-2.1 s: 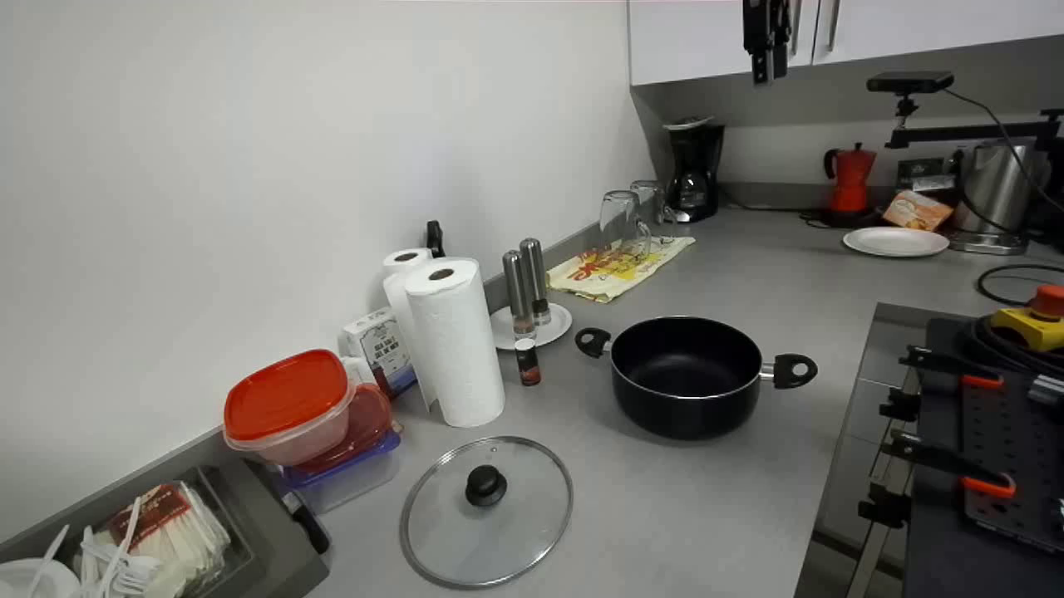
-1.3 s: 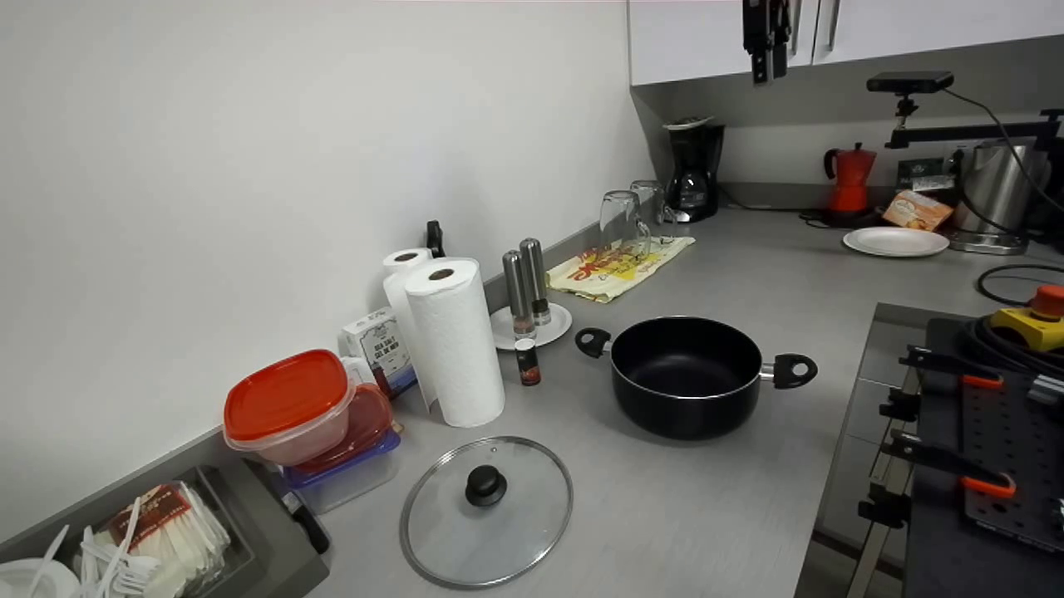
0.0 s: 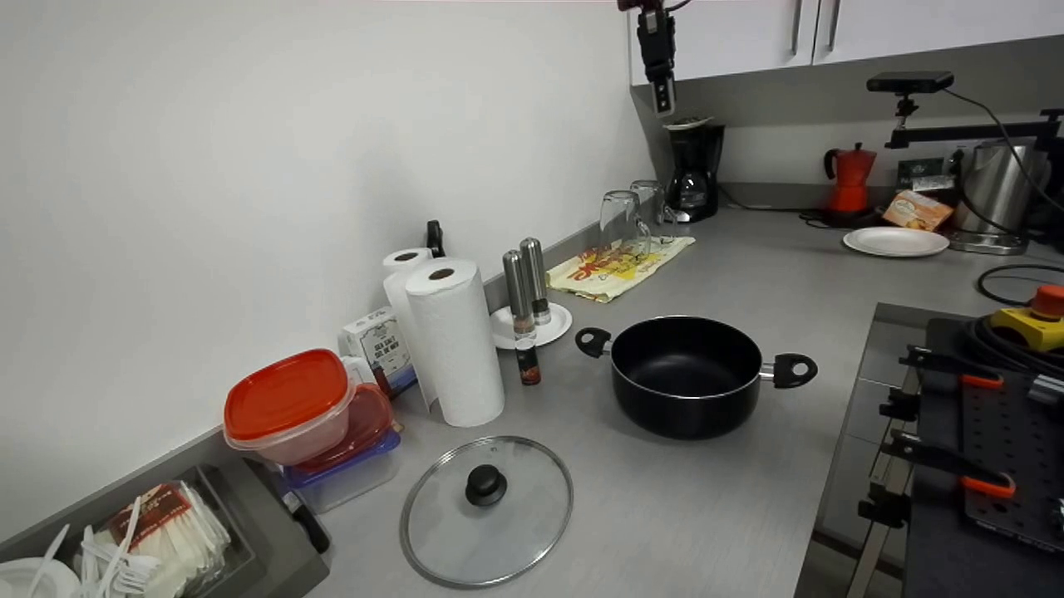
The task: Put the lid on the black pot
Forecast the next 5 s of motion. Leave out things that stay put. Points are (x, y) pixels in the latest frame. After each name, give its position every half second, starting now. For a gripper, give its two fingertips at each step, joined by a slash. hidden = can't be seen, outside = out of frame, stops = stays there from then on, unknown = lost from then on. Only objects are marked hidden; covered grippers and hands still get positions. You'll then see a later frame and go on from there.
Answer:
gripper: (668, 103)/(665, 116) (587, 112)/(583, 127) (502, 178)/(499, 197) (481, 276)/(482, 303) (513, 345)/(518, 377) (509, 336)/(509, 368) (501, 337)/(500, 370) (501, 337)/(500, 370) (465, 342)/(464, 377) (446, 398)/(456, 436) (449, 441)/(467, 481)

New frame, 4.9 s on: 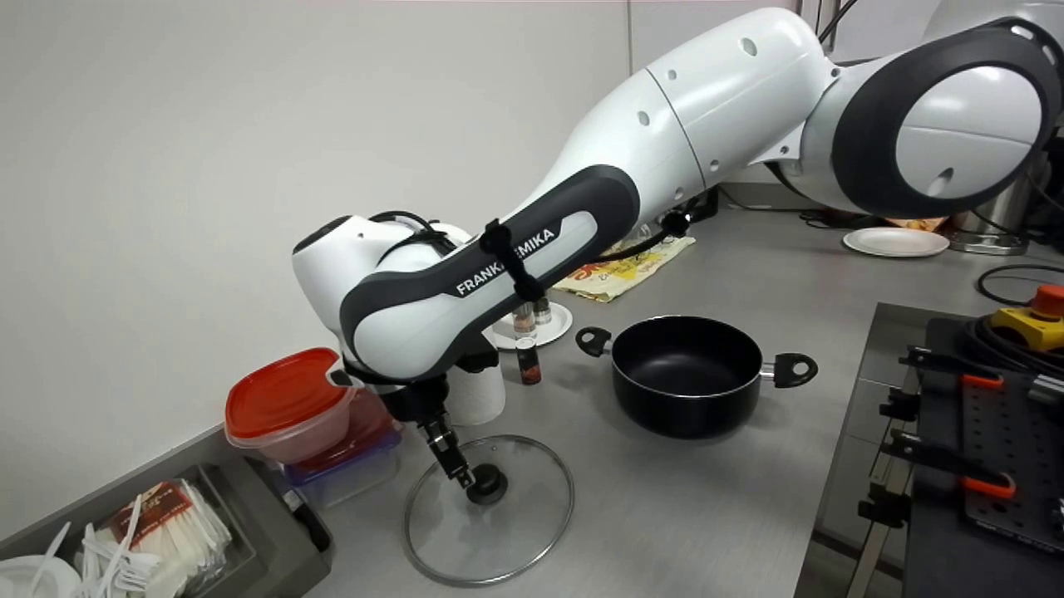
glass lid with black knob: (485, 510) (485, 510) (485, 510) (485, 510) (485, 510) (485, 510) (487, 510) (487, 513) (486, 512) (473, 498) (459, 483)
round plastic tub with red lid: (291, 409) (291, 409) (291, 409) (291, 409) (291, 409) (291, 409) (291, 409) (291, 409) (291, 409) (280, 415) (268, 421)
gripper: (451, 442)/(468, 482) (449, 437)/(467, 476) (474, 439)/(490, 476) (475, 442)/(491, 479) (470, 453)/(485, 490) (472, 455)/(487, 491) (483, 467)/(498, 504) (485, 472)/(494, 495) (484, 472)/(492, 492) (483, 471)/(491, 491) (465, 451)/(472, 471)

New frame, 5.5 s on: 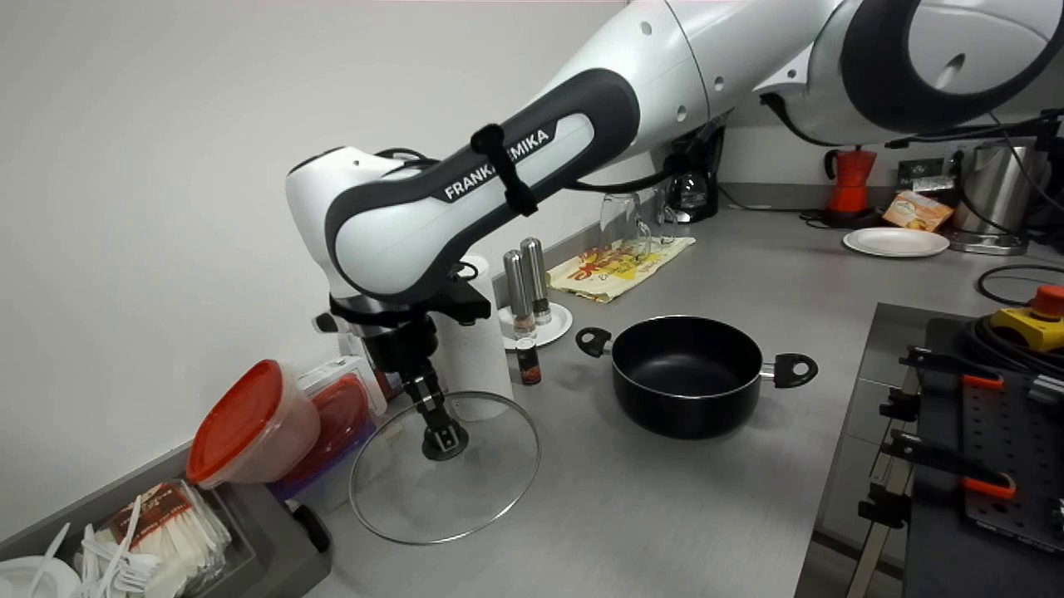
glass lid with black knob: (444, 467) (435, 448) (450, 439) (495, 377) (551, 346) (607, 336) (641, 327) (676, 318) (689, 308) (683, 298) (670, 301)
round plastic tub with red lid: (254, 429) (253, 450) stops
rectangular container with red lid: (321, 430) (360, 425) stops
clear container with blue lid: (332, 465) (361, 458) stops
gripper: (444, 426)/(452, 446) (433, 403)/(443, 423) (445, 390)/(459, 411) (487, 328)/(494, 350) (549, 305)/(551, 326) (611, 302)/(609, 322) (665, 289)/(660, 308) (698, 281)/(688, 297) (703, 285)/(692, 299) (698, 271)/(688, 284) (677, 275)/(671, 287)

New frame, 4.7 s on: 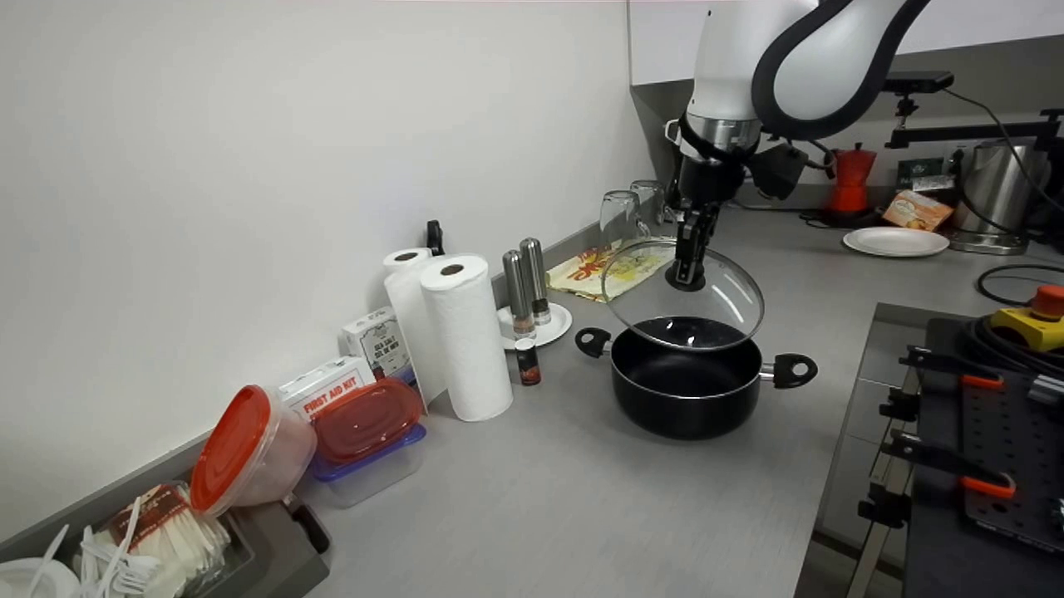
glass lid with black knob: (682, 294) (674, 306) (692, 322) (689, 326) (691, 329) (692, 332) (689, 333) (686, 336) (684, 341) stops
gripper: (691, 268)/(682, 282) (679, 281)/(674, 293) (695, 291)/(693, 304) (689, 300)/(687, 313) (693, 312)/(691, 325) (696, 309)/(694, 322) (690, 305)/(688, 318) (685, 311)/(683, 324) (683, 315)/(681, 328) stops

